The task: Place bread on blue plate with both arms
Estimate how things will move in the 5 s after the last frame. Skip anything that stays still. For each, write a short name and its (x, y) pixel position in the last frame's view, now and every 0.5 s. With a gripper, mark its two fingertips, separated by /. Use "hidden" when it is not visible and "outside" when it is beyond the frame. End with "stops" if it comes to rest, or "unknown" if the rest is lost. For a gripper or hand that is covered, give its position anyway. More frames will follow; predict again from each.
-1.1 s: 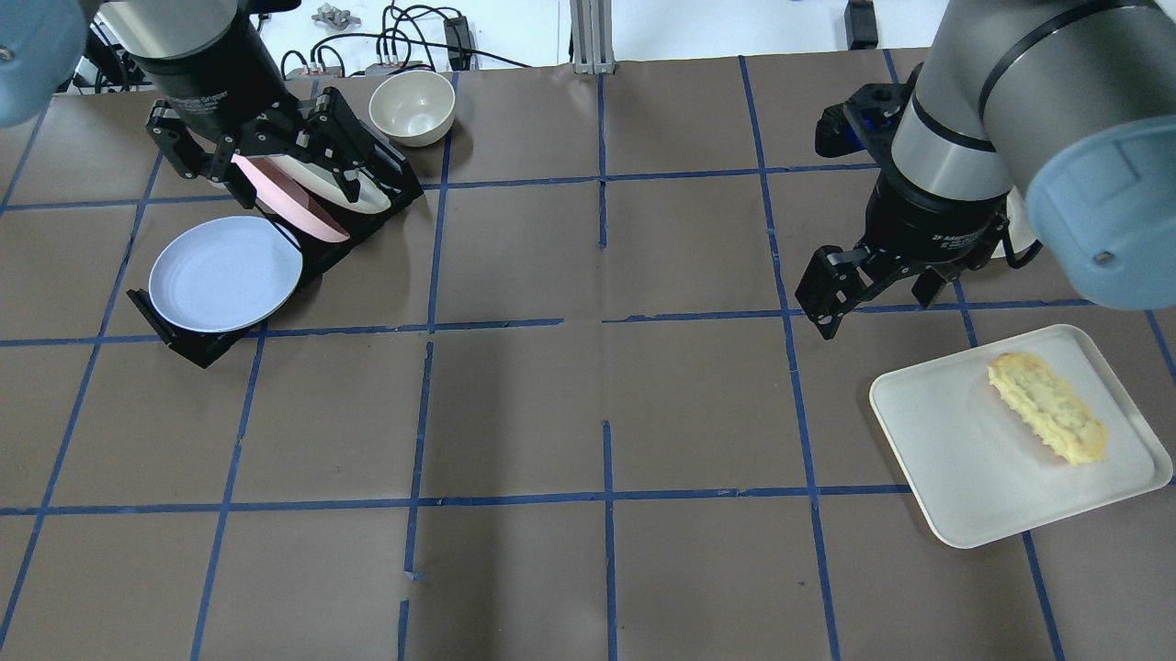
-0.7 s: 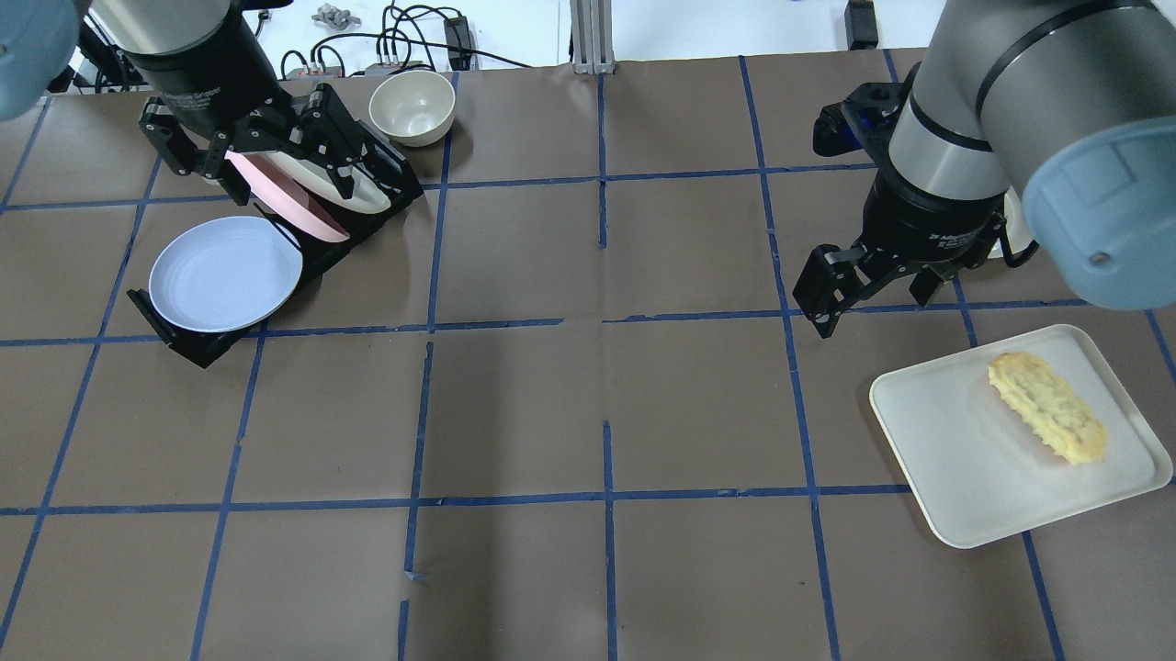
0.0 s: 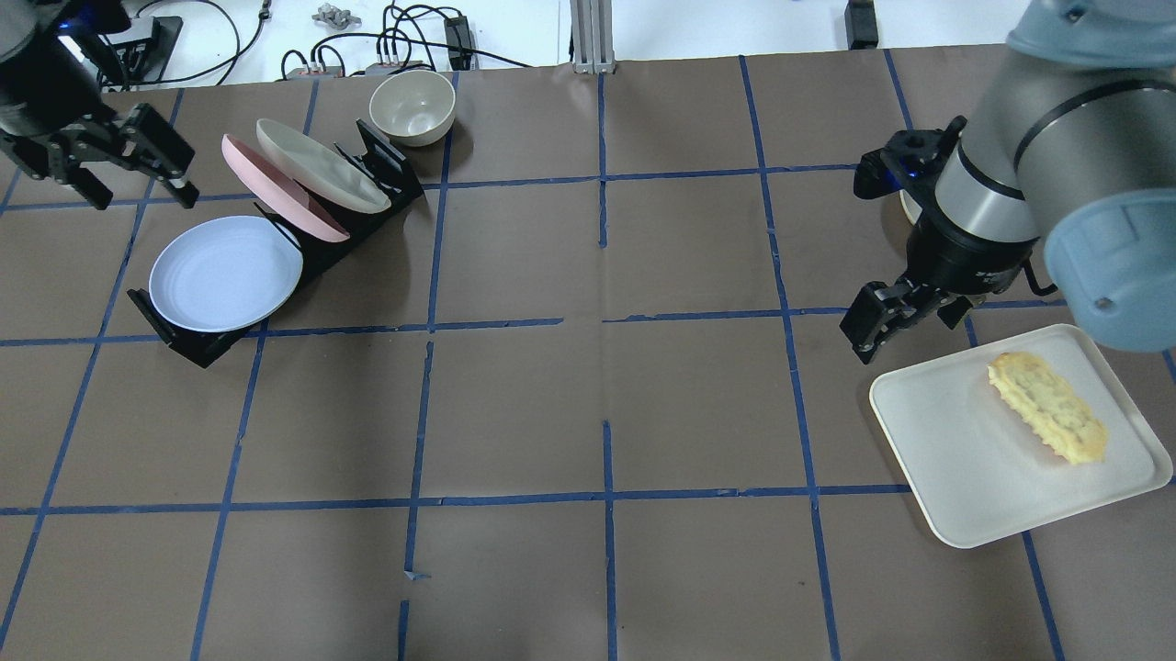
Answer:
blue plate: (224, 274) (224, 274) (224, 274) (224, 274) (223, 272) (215, 267) (197, 271) (229, 276) (266, 280) (364, 287) (490, 295)
yellow bread: (1047, 406) (1047, 406) (1047, 406) (1047, 406) (1054, 407) (1060, 409) (1064, 401) (1041, 397) (1015, 392) (979, 382) (938, 369)
robot's left gripper: (110, 205)/(190, 203) (65, 249)/(122, 246) (103, 255)/(150, 251) (153, 271)/(185, 263) (174, 270)/(180, 268) (159, 258)/(161, 258) (140, 262)/(142, 261) (101, 262)/(104, 261) (149, 264)/(152, 263) (345, 264)/(349, 264) (483, 277)/(487, 276)
robot's right gripper: (864, 355)/(943, 325) (959, 399)/(1021, 365) (998, 397)/(1056, 363) (1005, 405)/(1062, 376) (1008, 413)/(1063, 386) (1017, 415)/(1050, 400) (1035, 394)/(1045, 390) (985, 411)/(997, 407) (976, 399)/(987, 396) (945, 367)/(957, 365) (900, 345)/(913, 342)

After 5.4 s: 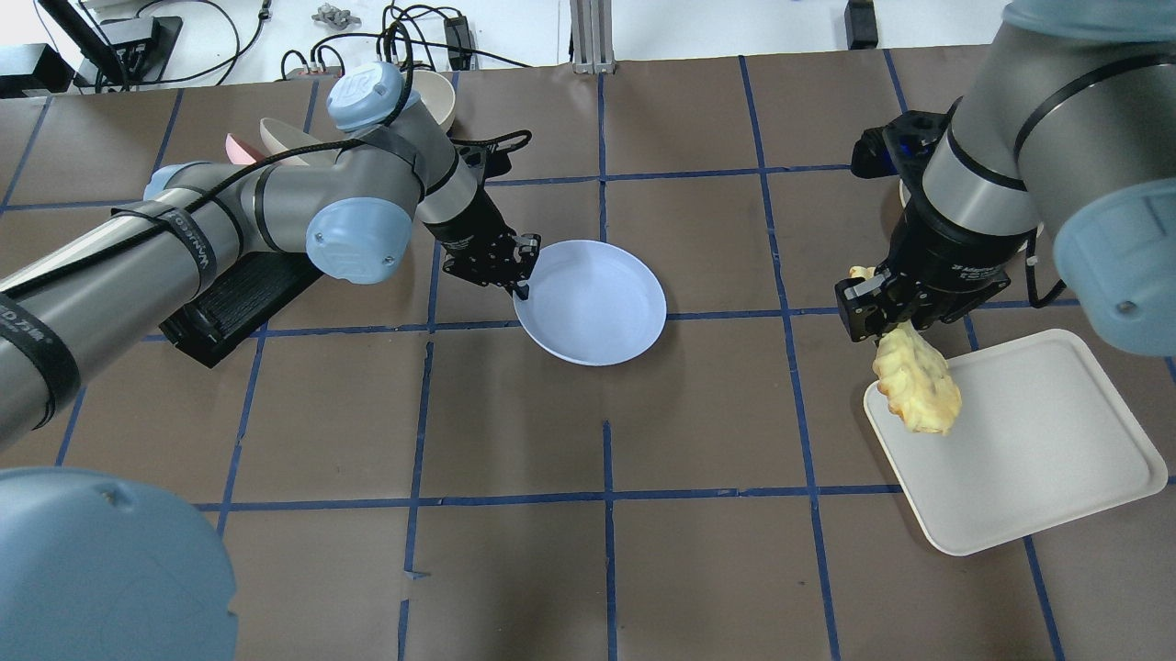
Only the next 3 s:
yellow bread: (906, 358) (814, 325) (700, 308) (619, 308) stops
robot's left gripper: (521, 293)/(524, 293) (513, 277)/(544, 271) (385, 246)/(451, 231) (288, 253)/(371, 243) (261, 238)/(350, 230) (250, 232)/(342, 227) (245, 232)/(337, 226)
robot's right gripper: (873, 347)/(887, 344) (805, 320)/(816, 318) (674, 296)/(684, 294) (612, 303)/(622, 302) (589, 296)/(628, 289) (589, 279)/(655, 268) (673, 275)/(745, 261)

